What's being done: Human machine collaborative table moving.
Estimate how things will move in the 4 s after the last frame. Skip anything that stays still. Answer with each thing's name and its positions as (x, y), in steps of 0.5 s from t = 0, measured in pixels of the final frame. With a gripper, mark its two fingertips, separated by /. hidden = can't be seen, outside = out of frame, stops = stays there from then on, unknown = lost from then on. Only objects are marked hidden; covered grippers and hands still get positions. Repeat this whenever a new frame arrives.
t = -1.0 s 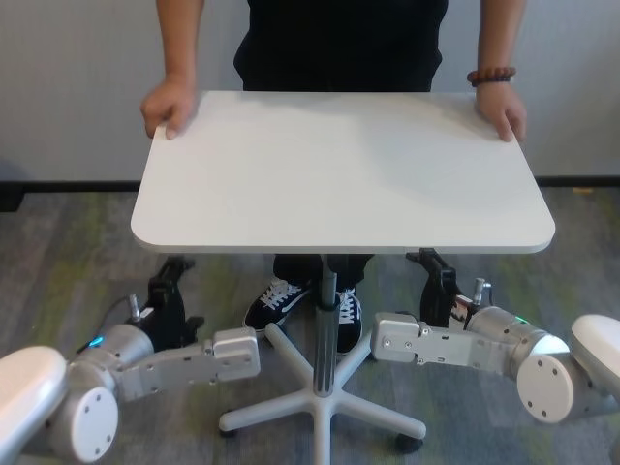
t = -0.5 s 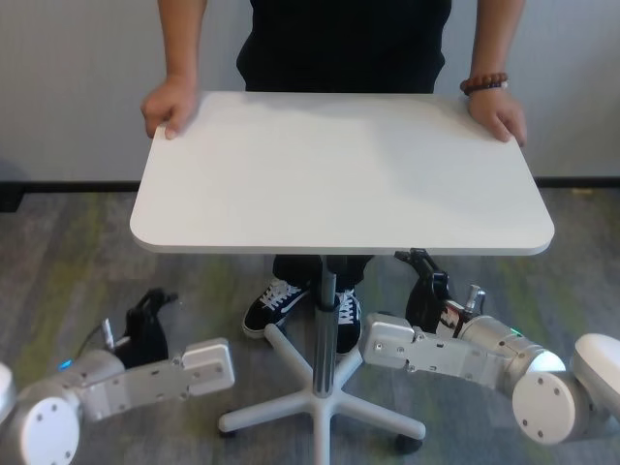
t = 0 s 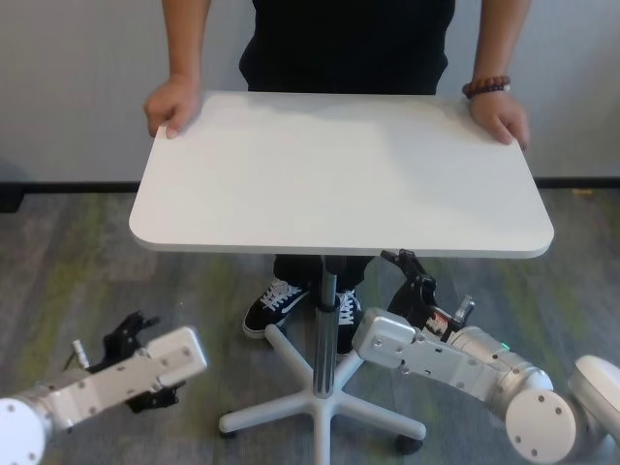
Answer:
robot's left gripper: (171, 304)/(196, 360) (157, 279)/(191, 334) (157, 245)/(196, 301) (163, 233)/(204, 290) (176, 234)/(216, 291) (192, 238)/(231, 296) stops
robot's right gripper: (343, 309)/(371, 255) (333, 293)/(370, 241) (334, 276)/(378, 226) (328, 275)/(375, 227) (326, 284)/(372, 236) (329, 290)/(373, 242) stops

